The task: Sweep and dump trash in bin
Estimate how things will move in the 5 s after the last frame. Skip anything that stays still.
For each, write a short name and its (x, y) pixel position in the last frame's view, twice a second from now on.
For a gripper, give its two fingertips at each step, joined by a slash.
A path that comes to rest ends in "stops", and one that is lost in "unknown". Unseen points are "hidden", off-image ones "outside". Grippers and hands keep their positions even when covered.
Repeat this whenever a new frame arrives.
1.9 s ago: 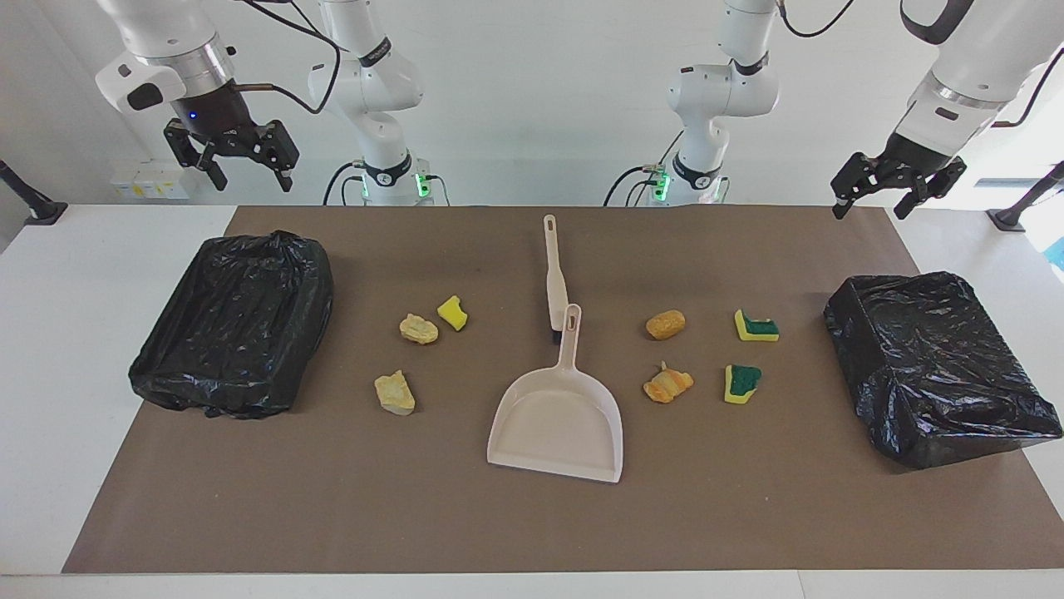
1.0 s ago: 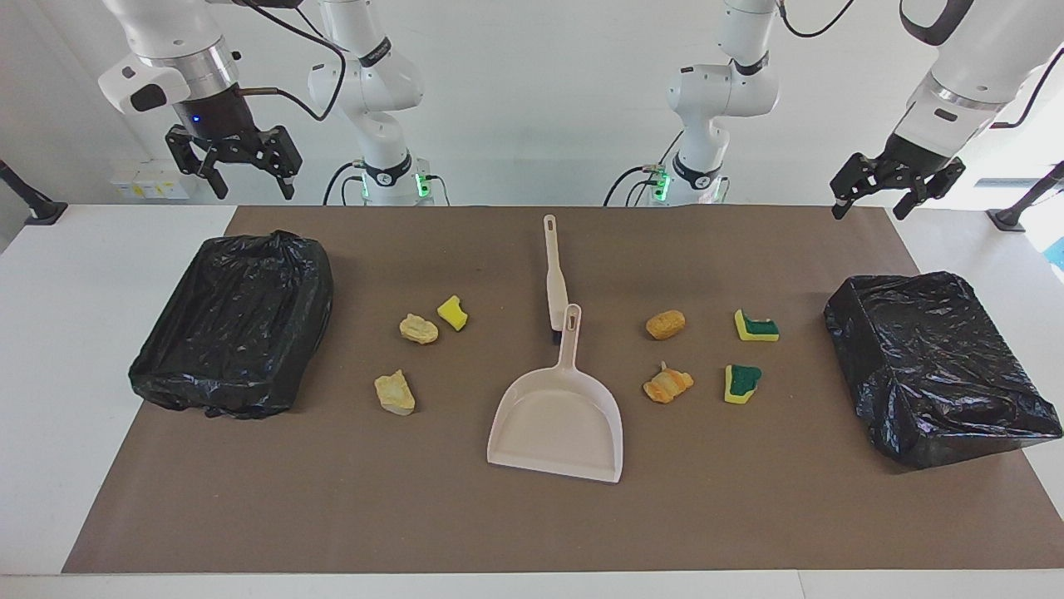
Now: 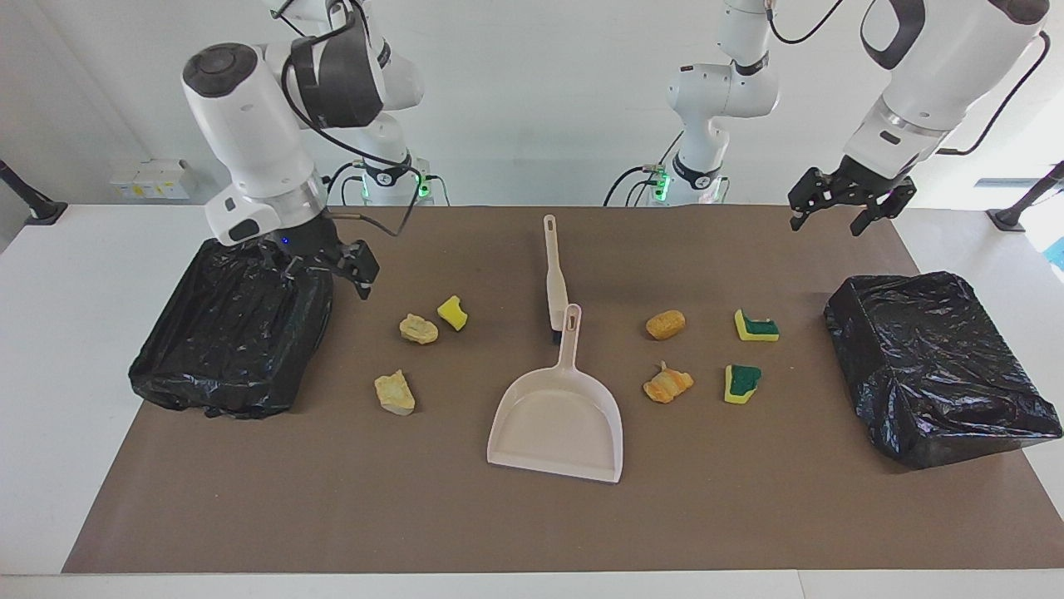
beige dustpan: (557, 416) (557, 416) (557, 416) (557, 416) (557, 416) (557, 416) (542, 425) (518, 427) (471, 378) (462, 358) (475, 344)
beige hand brush: (555, 283) (555, 283) (555, 283) (555, 283) (555, 283) (555, 283) (555, 283) (555, 283) (561, 289) (603, 302) (667, 324)
robot's left gripper: (798, 226)/(854, 230) (727, 266)/(779, 271) (657, 264)/(703, 270) (588, 254)/(629, 263) (544, 247)/(583, 258) (527, 251)/(564, 261) (534, 254)/(563, 260) (539, 254)/(562, 258) (544, 254)/(558, 256) (565, 258)/(576, 259) (641, 281)/(654, 279)
robot's right gripper: (312, 289)/(366, 296) (432, 331)/(481, 343) (499, 330)/(544, 341) (534, 329)/(579, 336) (543, 327)/(588, 333) (550, 327)/(593, 332) (558, 338)/(573, 340) (527, 340)/(543, 341) (430, 285)/(448, 279) (347, 290)/(363, 278) (391, 296)/(400, 283)

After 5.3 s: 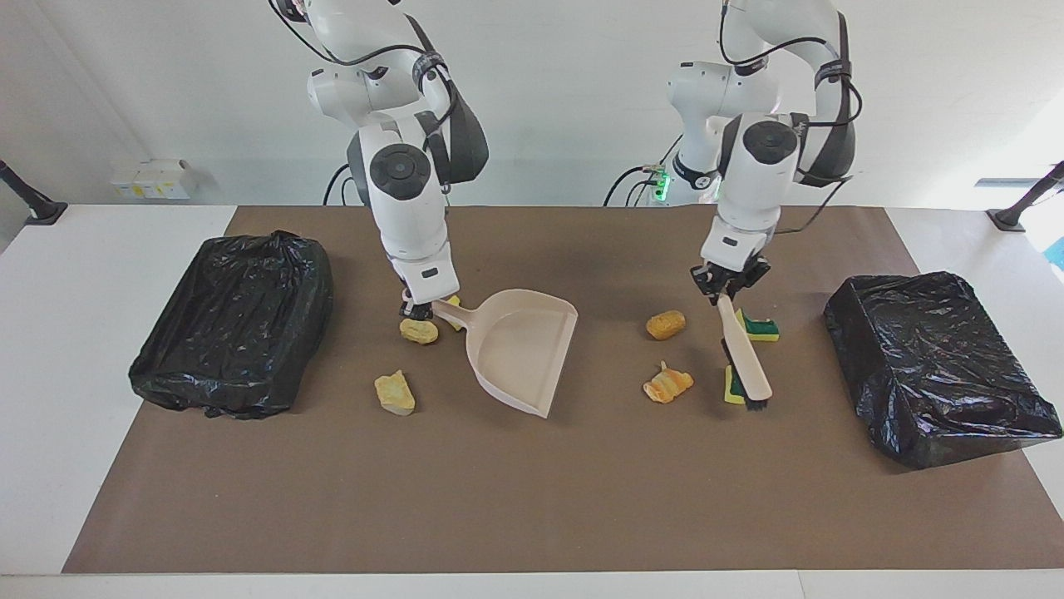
beige dustpan: (517, 344) (537, 348) (539, 337) stops
beige hand brush: (742, 349) (803, 344) (789, 324) (734, 330) (666, 330) (597, 317) (581, 307) (641, 304) (640, 310) (614, 302) (588, 290)
brown bread roll: (665, 324) (665, 324) (665, 324) (659, 322) (628, 307) (604, 284) stops
croissant: (667, 384) (667, 384) (667, 384) (659, 385) (621, 388) (597, 403) (600, 413) stops
green and yellow sponge: (756, 328) (756, 328) (747, 327) (702, 324) (651, 317) (631, 319) (620, 319) (620, 319) (613, 322) (578, 322) (537, 321)
green and yellow sponge: (742, 384) (742, 384) (740, 385) (720, 387) (650, 389) (616, 374) (612, 354) (612, 354) (610, 356) (578, 355) (540, 354)
robot's left gripper: (715, 303)/(728, 301) (781, 304)/(794, 301) (754, 286)/(765, 282) (708, 296)/(720, 293) (647, 290)/(659, 289) (585, 281)/(597, 283) (562, 266)/(574, 268) (613, 268)/(623, 264) (621, 271)/(632, 268) (574, 267)/(585, 267) (568, 251)/(579, 250)
robot's right gripper: (429, 316)/(436, 302) (453, 317)/(460, 303) (460, 308)/(467, 295) (466, 312)/(472, 298) (469, 311)/(474, 297) (468, 311)/(474, 298) (468, 311)/(474, 297) (464, 313)/(469, 300) stops

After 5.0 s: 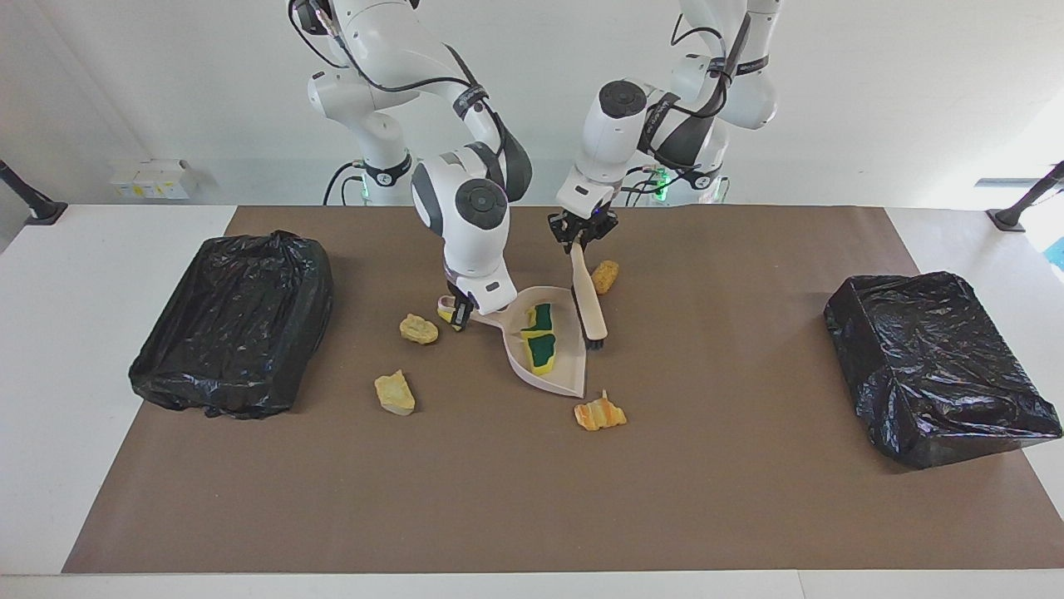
beige hand brush: (587, 291) (626, 257) (621, 243) (604, 252) (590, 281) (581, 310) (607, 342) (633, 383) (631, 393) (597, 350) (572, 306)
brown bread roll: (604, 278) (604, 278) (604, 278) (598, 286) (580, 313) (563, 341) (554, 351) (546, 362) (547, 364) (535, 357) (530, 354)
croissant: (600, 413) (600, 413) (600, 413) (600, 413) (600, 413) (600, 413) (600, 413) (600, 413) (592, 414) (561, 388) (549, 370)
green and yellow sponge: (540, 354) (539, 348) (536, 348) (535, 348) (535, 348) (533, 348) (526, 353) (519, 360) (520, 361) (511, 354) (506, 349)
robot's left gripper: (566, 252)/(578, 251) (588, 226)/(597, 219) (585, 226)/(590, 217) (552, 238)/(556, 229) (560, 258)/(568, 252) (553, 272)/(565, 271) (603, 287)/(616, 288) (627, 334)/(641, 336) (659, 358)/(672, 364) (626, 314)/(637, 322) (609, 269)/(618, 277)

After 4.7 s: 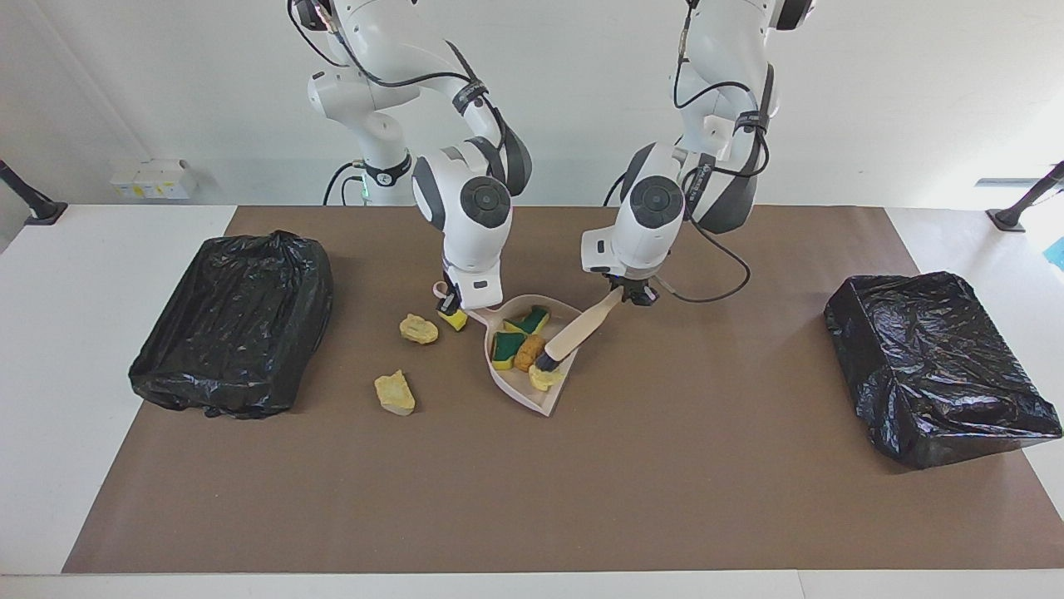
beige dustpan: (530, 348) (530, 348) (522, 346) (490, 337) (397, 326) (248, 290) (181, 268) (181, 262) (176, 264) (166, 268) (157, 271)
beige hand brush: (578, 328) (569, 294) (619, 306) (676, 325) (626, 286) (594, 254) (586, 247) stops
brown bread roll: (529, 353) (530, 354) (521, 352) (485, 343) (391, 331) (235, 294) (172, 273) (200, 278) (254, 285) (270, 289) (269, 289)
croissant: (545, 373) (552, 368) (544, 366) (510, 357) (414, 346) (256, 309) (193, 292) (245, 310) (271, 316) stops
green and yellow sponge: (529, 321) (527, 323) (520, 320) (489, 310) (406, 297) (268, 264) (201, 243) (205, 244) (218, 252) (239, 284) (249, 286)
green and yellow sponge: (505, 349) (507, 349) (498, 347) (460, 338) (366, 326) (215, 288) (149, 262) (152, 262) (169, 271) (178, 280) (182, 286)
robot's left gripper: (616, 293)/(625, 302) (609, 257)/(618, 266) (638, 263)/(650, 268) (665, 276)/(678, 276) (605, 243)/(617, 242) (571, 218)/(582, 217) (568, 217)/(579, 216) (565, 216)/(576, 215) (561, 221)/(580, 219) (572, 248)/(611, 242) (619, 263)/(660, 258)
robot's right gripper: (452, 309)/(461, 298) (452, 309)/(461, 298) (447, 309)/(455, 297) (404, 290)/(415, 278) (307, 272)/(320, 260) (170, 236)/(186, 224) (89, 198)/(106, 188) (75, 200)/(91, 188) (67, 205)/(81, 192) (56, 209)/(68, 194) (51, 211)/(61, 195)

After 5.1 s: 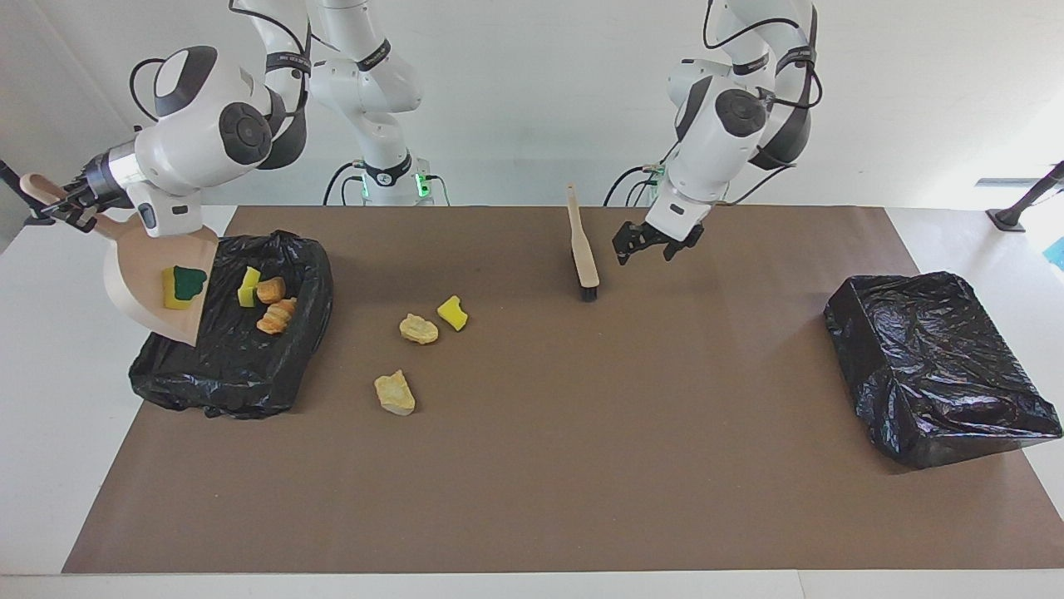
beige dustpan: (156, 271) (155, 271) (149, 269) (174, 265) (269, 275) (355, 317) (482, 360) (567, 394) (595, 406) (598, 414) (598, 414)
green and yellow sponge: (183, 286) (186, 286) (211, 307) (223, 318) stops
robot's left gripper: (627, 264)/(669, 260) (701, 291)/(748, 289) (764, 271)/(816, 273) (809, 237)/(865, 241) (796, 237)/(853, 242) (790, 234)/(847, 239) (793, 229)/(851, 234) (785, 228)/(843, 233) (772, 227)/(830, 233) (771, 227)/(829, 234) (771, 242)/(829, 249)
robot's right gripper: (52, 212)/(62, 196) (56, 214)/(66, 198) (41, 217)/(48, 200) (75, 204)/(83, 188) (178, 187)/(196, 178) (316, 225)/(335, 221) (486, 268)/(504, 268) (564, 311)/(581, 310) (574, 323)/(590, 322) (572, 332)/(600, 329) (539, 292)/(588, 288)

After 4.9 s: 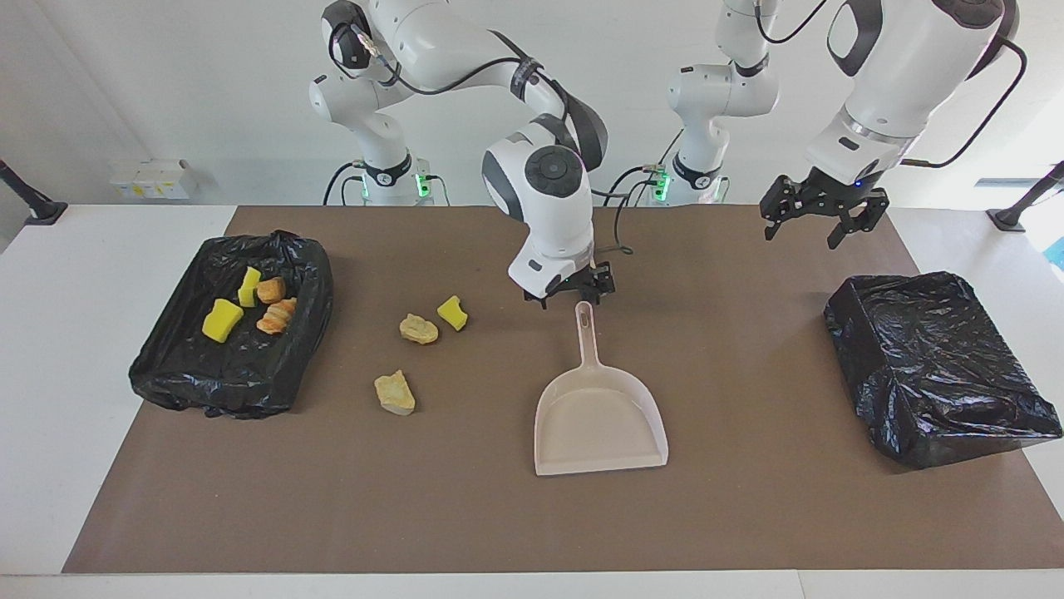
beige dustpan: (598, 414) (598, 414) (598, 414) (598, 414) (598, 414) (598, 414) (598, 414) (592, 414) (590, 416) (596, 419) (633, 423)
beige hand brush: (583, 250) (583, 250) (583, 250) (583, 250) (573, 252) (534, 260) (451, 276) (386, 283) (367, 288) (398, 286) (436, 288)
pale bread piece: (419, 329) (419, 329) (419, 329) (419, 329) (419, 329) (419, 329) (419, 329) (419, 329) (419, 329) (428, 328) (464, 334)
robot's left gripper: (772, 236)/(830, 243) (739, 285)/(796, 294) (641, 338)/(694, 348) (578, 341)/(624, 347) (575, 336)/(614, 337) (572, 332)/(609, 333) (572, 335)/(606, 336) (579, 337)/(594, 338) (583, 338)/(599, 339) (600, 345)/(616, 346) (624, 345)/(640, 346)
robot's right gripper: (546, 305)/(594, 300) (543, 232)/(587, 226) (556, 208)/(595, 201) (554, 209)/(584, 205) (563, 215)/(573, 213) (528, 210)/(540, 210) (452, 224)/(464, 226) (384, 227)/(397, 229) (371, 236)/(383, 237) (411, 239)/(423, 239) (457, 242)/(468, 241)

